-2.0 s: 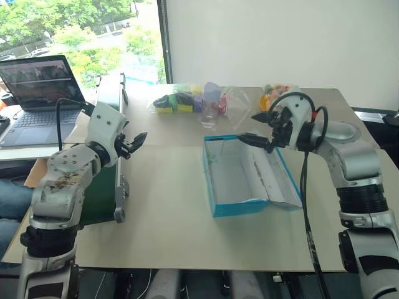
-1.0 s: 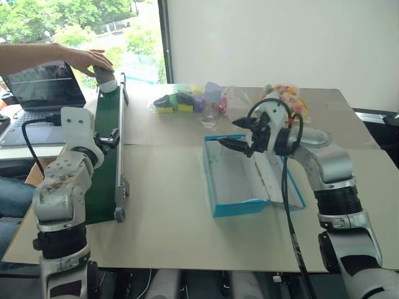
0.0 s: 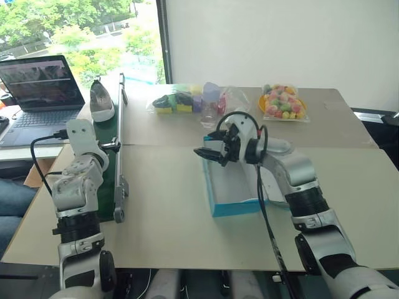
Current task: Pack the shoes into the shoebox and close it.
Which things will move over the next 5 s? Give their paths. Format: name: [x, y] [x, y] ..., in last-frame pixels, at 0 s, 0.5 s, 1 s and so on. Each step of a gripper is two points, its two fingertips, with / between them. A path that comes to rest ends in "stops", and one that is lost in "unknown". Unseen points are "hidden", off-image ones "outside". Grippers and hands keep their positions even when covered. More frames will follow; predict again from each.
grey sneaker with white sole: [101, 102] [99, 120] [97, 141] [104, 130] [145, 100] [208, 88] [212, 94] [219, 104] [218, 130] [229, 146] [240, 162]
left gripper: [117, 138]/[84, 138] [107, 131]/[77, 132] [96, 133]/[80, 135] [100, 126]/[92, 127] [140, 92]/[132, 92] [206, 76]/[198, 75] [212, 87]/[202, 84] [217, 113]/[205, 107] [209, 165]/[203, 147] [203, 166]/[198, 148] [198, 167]/[192, 150]
right gripper: [193, 150]/[208, 135] [194, 151]/[208, 135] [195, 151]/[209, 135] [197, 148]/[212, 133] [207, 121]/[219, 119] [225, 80]/[229, 97] [222, 88]/[225, 98] [224, 98]/[226, 103] [223, 119]/[226, 122] [227, 137]/[230, 137] [231, 155]/[234, 152]

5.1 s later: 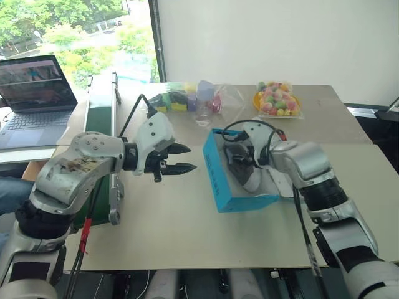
grey sneaker with white sole: hidden hidden hidden hidden hidden [96, 80] [96, 95] [95, 111] [92, 130] [109, 118] [147, 92]
left gripper: [197, 167]/[191, 150] [179, 154]/[167, 140] [137, 130]/[109, 125] [105, 138]/[74, 137] [105, 138]/[73, 138] [109, 137]/[77, 137] [108, 139]/[76, 140] [98, 148]/[66, 149] [104, 151]/[74, 152] [120, 135]/[98, 134] [152, 112]/[138, 109]
right gripper: [232, 158]/[235, 155] [210, 136]/[226, 123] [197, 141]/[211, 118] [183, 142]/[196, 123] [193, 140]/[208, 122] [192, 139]/[207, 122] [186, 140]/[202, 125] [180, 145]/[195, 128] [183, 147]/[198, 129] [187, 135]/[202, 122] [196, 106]/[211, 105]

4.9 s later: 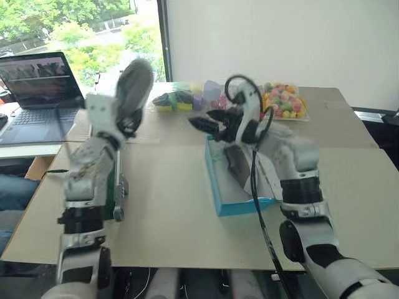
grey sneaker with white sole: [133, 93] [201, 88] [209, 75] [209, 79] [211, 83] [237, 171] [233, 173] [233, 176] [232, 180] stops
left gripper: [138, 112]/[125, 110] [205, 109]/[191, 104] [211, 100]/[198, 94] [212, 108]/[193, 98] [212, 123]/[186, 108] [200, 138]/[180, 119] [204, 140]/[185, 122] [205, 153]/[189, 132] [205, 166]/[193, 142] [215, 172]/[207, 146] [221, 177]/[218, 149]
right gripper: [188, 120]/[206, 113] [226, 49]/[231, 73] [220, 64]/[227, 85] [221, 69]/[226, 83] [222, 74]/[225, 82] [239, 158]/[242, 156] [235, 159]/[238, 158] [233, 156]/[241, 149] [232, 152]/[245, 140] [257, 167]/[265, 162] [279, 202]/[284, 200]

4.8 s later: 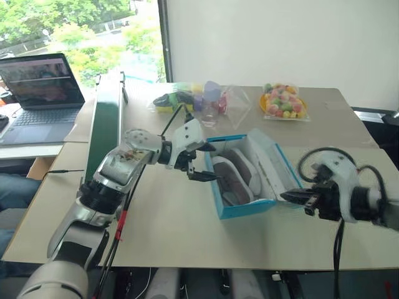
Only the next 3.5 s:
grey sneaker with white sole: [243, 171] [239, 169] [241, 168] [238, 163] [236, 159] hidden hidden hidden
grey sneaker with white sole: [232, 182] [228, 180] [231, 180] [226, 171] [219, 171] [212, 178] hidden hidden
blue shoebox with hinged lid: [248, 174] [244, 172] [247, 171] [249, 159] [239, 157] [223, 165] [221, 169] [221, 172]
left gripper: [221, 178]/[216, 149] [221, 176]/[219, 147] [218, 174]/[214, 146] [216, 171]/[213, 143] [214, 170]/[212, 140] [207, 165]/[201, 135] [193, 158]/[182, 131] [192, 162]/[179, 135]
right gripper: [280, 195]/[286, 192] [277, 212]/[281, 212] [272, 197]/[276, 195] [270, 175]/[274, 172] [267, 158]/[270, 156] [246, 158]/[250, 157] [212, 165]/[217, 163] [208, 173]/[212, 171]

